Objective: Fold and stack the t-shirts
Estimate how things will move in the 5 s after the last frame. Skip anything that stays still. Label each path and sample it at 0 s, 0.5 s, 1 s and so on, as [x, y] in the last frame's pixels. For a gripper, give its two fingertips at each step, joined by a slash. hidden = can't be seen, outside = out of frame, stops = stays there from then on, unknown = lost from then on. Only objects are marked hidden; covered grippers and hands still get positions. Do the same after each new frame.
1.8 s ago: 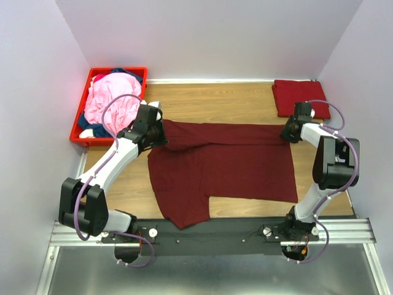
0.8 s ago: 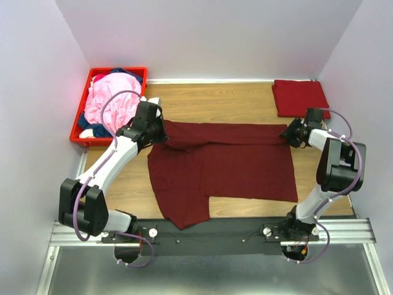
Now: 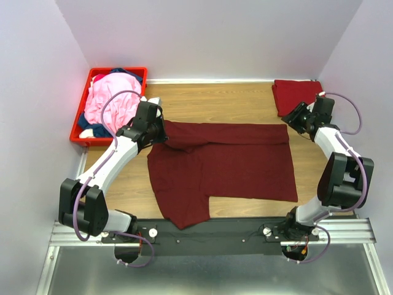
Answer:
robot's left gripper: [167, 137]/[167, 137] [165, 137]/[165, 137] [164, 145]/[164, 145] [169, 137]/[169, 137] [169, 125]/[169, 125] [168, 125]/[168, 125] [168, 125]/[168, 125] [164, 132]/[164, 132] [166, 158]/[166, 158] [168, 163]/[168, 163] [169, 166]/[169, 166]
robot's right gripper: [283, 119]/[289, 124] [280, 135]/[285, 140] [274, 127]/[281, 131] [211, 146]/[217, 143] [188, 151]/[192, 148] [187, 150]/[189, 149] [189, 148]/[189, 148] [194, 147]/[194, 147] [202, 156]/[202, 156] [205, 160]/[205, 160] [207, 162]/[207, 162]

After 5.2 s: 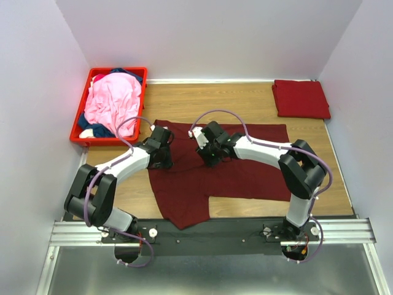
maroon t-shirt: [216, 167] [216, 167] [215, 167] [213, 156] [214, 151] stops
robot's left gripper: [168, 166]/[170, 165] [159, 123]/[162, 122] [157, 130]/[157, 130] [153, 122]/[153, 122] [150, 107]/[155, 106] [148, 127]/[154, 126] [155, 169]/[161, 167] [156, 177]/[162, 175] [161, 174]/[161, 174] [163, 169]/[163, 169] [163, 167]/[163, 167]
robot's right gripper: [206, 164]/[209, 161] [241, 126]/[248, 125] [271, 127]/[277, 130] [268, 116]/[273, 119] [266, 108]/[272, 111] [253, 128]/[262, 130] [256, 144]/[265, 147] [256, 145]/[265, 147] [261, 145]/[272, 148] [288, 161]/[298, 169] [292, 168]/[297, 174]

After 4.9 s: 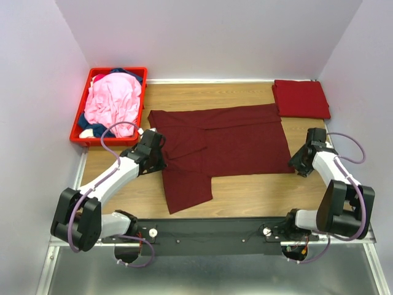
maroon t-shirt: [216, 149] [216, 149] [215, 150] [214, 143] [213, 137] stops
robot's left gripper: [163, 167]/[163, 167] [163, 166]/[163, 166] [162, 166]/[162, 166] [159, 159]/[159, 159] [154, 144]/[154, 144] [154, 142]/[154, 142] [154, 142]/[154, 142] [150, 142]/[155, 141] [150, 137]/[162, 135] [164, 171]/[176, 171] [173, 170]/[173, 170]
robot's right gripper: [292, 167]/[299, 173] [291, 170]/[295, 174] [294, 170]/[294, 170] [295, 151]/[295, 151] [291, 136]/[291, 136] [288, 133]/[288, 133] [285, 132]/[285, 132] [282, 129]/[286, 133] [272, 119]/[285, 126] [263, 131]/[276, 137] [261, 133]/[274, 139]

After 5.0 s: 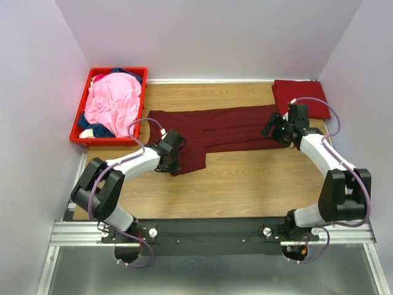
robot's left gripper: [174, 170]/[174, 170] [179, 119]/[179, 119] [177, 112]/[177, 112] [163, 112]/[177, 111] [158, 141]/[160, 140] [154, 158]/[156, 157] [166, 127]/[169, 126] [169, 123]/[179, 122] [164, 117]/[174, 115] [164, 117]/[174, 116] [164, 118]/[172, 117]
robot's right gripper: [261, 133]/[275, 139] [255, 137]/[269, 142] [251, 139]/[264, 143] [253, 135]/[266, 140] [266, 133]/[276, 139] [279, 137]/[287, 146] [269, 128]/[278, 135] [239, 128]/[248, 131] [210, 116]/[214, 116] [199, 119]/[203, 119] [199, 120]/[199, 120]

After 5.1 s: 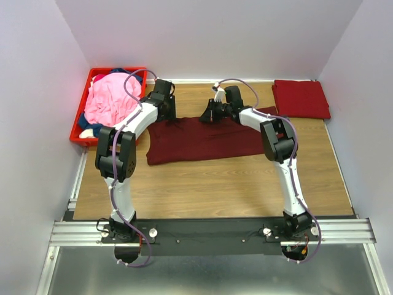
robot's left gripper: [164, 118]/[172, 117] [163, 119]/[169, 120] [166, 116]/[172, 119] [169, 116]/[170, 117] [171, 119]/[171, 119] [170, 119]/[170, 119] [166, 125]/[166, 125] [167, 136]/[167, 136] [164, 134]/[167, 134] [171, 126]/[171, 126] [173, 130]/[173, 130]
robot's right gripper: [199, 120]/[199, 120] [199, 120]/[199, 120] [199, 120]/[199, 120] [199, 120]/[199, 120] [199, 120]/[199, 120] [200, 122]/[200, 122] [201, 122]/[201, 122] [203, 135]/[203, 135] [201, 137]/[204, 136] [197, 134]/[200, 133] [195, 138]/[197, 138]

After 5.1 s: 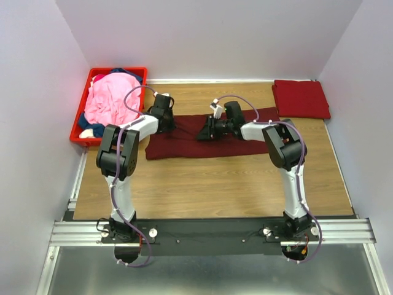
maroon t-shirt: [218, 135] [219, 135] [219, 135] [219, 139] [219, 163] [218, 167] [217, 162] [229, 143] [231, 137] stops
robot's left gripper: [172, 128]/[172, 128] [168, 123]/[170, 123] [169, 151]/[170, 150] [167, 138]/[168, 137] [170, 115]/[172, 115] [132, 92]/[148, 88] [132, 122]/[147, 120] [140, 121]/[155, 120] [152, 124]/[163, 124] stops
robot's right gripper: [196, 138]/[199, 138] [208, 133]/[214, 132] [230, 142]/[240, 142] [230, 152]/[239, 151] [205, 183]/[214, 181] [180, 141]/[187, 138] [174, 134]/[180, 132] [212, 99]/[219, 102] [218, 97]/[226, 100] [229, 165]/[237, 164] [238, 186]/[241, 186]

